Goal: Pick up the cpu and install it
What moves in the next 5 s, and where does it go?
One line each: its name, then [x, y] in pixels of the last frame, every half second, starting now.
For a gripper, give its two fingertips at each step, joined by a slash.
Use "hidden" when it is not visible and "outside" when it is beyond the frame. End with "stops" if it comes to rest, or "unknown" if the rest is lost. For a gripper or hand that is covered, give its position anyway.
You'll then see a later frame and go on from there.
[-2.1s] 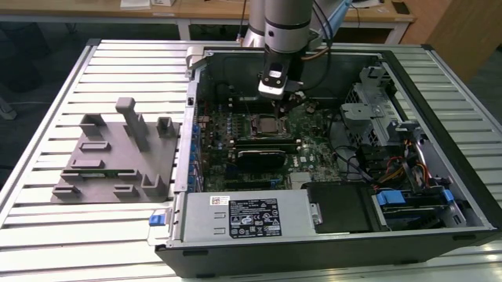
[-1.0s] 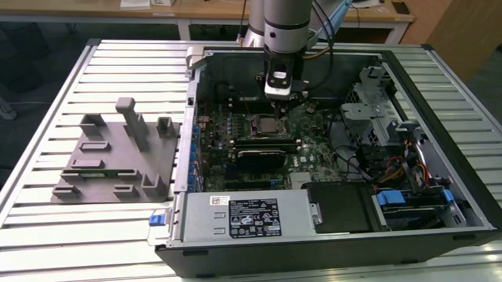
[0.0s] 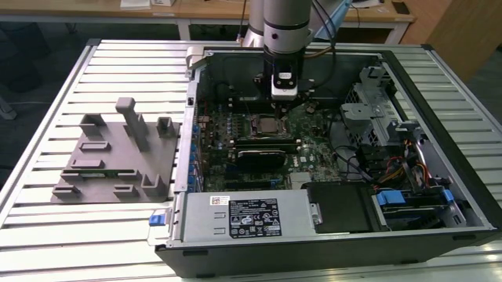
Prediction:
gripper: [280, 117]/[280, 117] [280, 117]/[279, 117] [279, 117]/[279, 117] [279, 117]/[279, 117] [278, 117]/[278, 117] [276, 117]/[276, 117] [273, 117]/[272, 117] [269, 118]/[269, 118] [267, 119]/[266, 118] [263, 119]/[263, 119] [262, 120]/[262, 120]

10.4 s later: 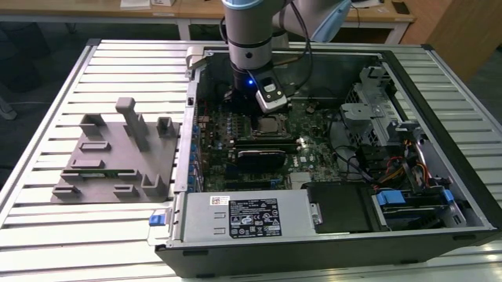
gripper: [255, 125]/[255, 125] [256, 125]/[256, 125] [257, 125]/[257, 125] [258, 125]/[257, 125] [258, 125]/[257, 125] [258, 123]/[258, 123] [258, 120]/[258, 120] [259, 118]/[258, 118] [262, 118]/[262, 118] [269, 118]/[268, 118] [269, 116]/[269, 116]

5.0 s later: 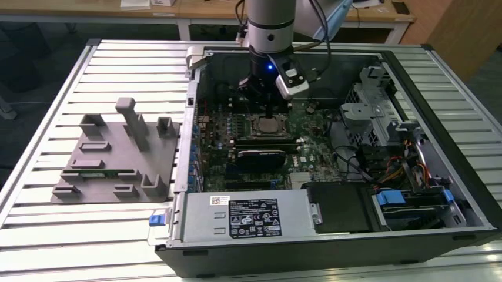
gripper: [269, 116]/[269, 116] [270, 114]/[269, 114] [270, 113]/[269, 113] [270, 112]/[270, 112] [270, 112]/[270, 112] [270, 112]/[269, 112] [268, 112]/[268, 112] [266, 112]/[265, 112] [263, 112]/[263, 112] [261, 112]/[261, 112] [259, 112]/[258, 112]

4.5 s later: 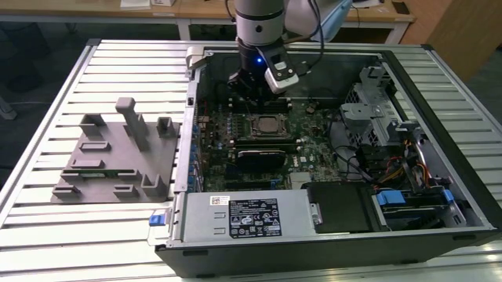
gripper: [261, 112]/[261, 112] [259, 112]/[258, 112] [256, 112]/[255, 112] [253, 112]/[253, 112] [250, 112]/[250, 112] [247, 112]/[247, 112] [245, 112]/[244, 112] [243, 111]/[243, 111] [241, 108]/[241, 108] [239, 107]/[239, 107] [238, 106]/[238, 106]

